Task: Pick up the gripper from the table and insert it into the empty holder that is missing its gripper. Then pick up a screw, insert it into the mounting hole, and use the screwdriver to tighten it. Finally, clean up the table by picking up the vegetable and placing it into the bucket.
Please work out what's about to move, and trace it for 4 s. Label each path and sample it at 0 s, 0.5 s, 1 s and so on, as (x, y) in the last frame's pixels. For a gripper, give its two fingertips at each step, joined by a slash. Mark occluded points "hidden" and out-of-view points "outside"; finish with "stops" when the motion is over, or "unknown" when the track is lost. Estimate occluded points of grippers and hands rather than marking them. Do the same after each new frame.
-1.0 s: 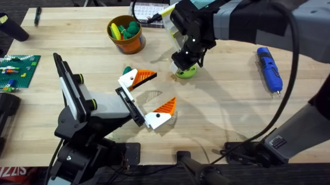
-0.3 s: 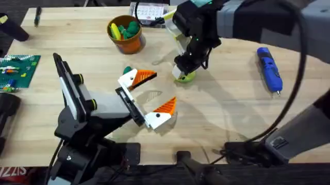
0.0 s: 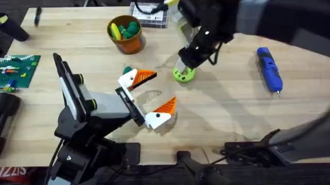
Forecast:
robot's right gripper: (184, 68)/(188, 65) (198, 68)/(203, 65) (190, 75)/(195, 72) (180, 76)/(185, 73) (181, 80)/(185, 77) (180, 80)/(184, 77) (180, 80)/(184, 77) (180, 80)/(184, 77) (182, 78)/(182, 78)

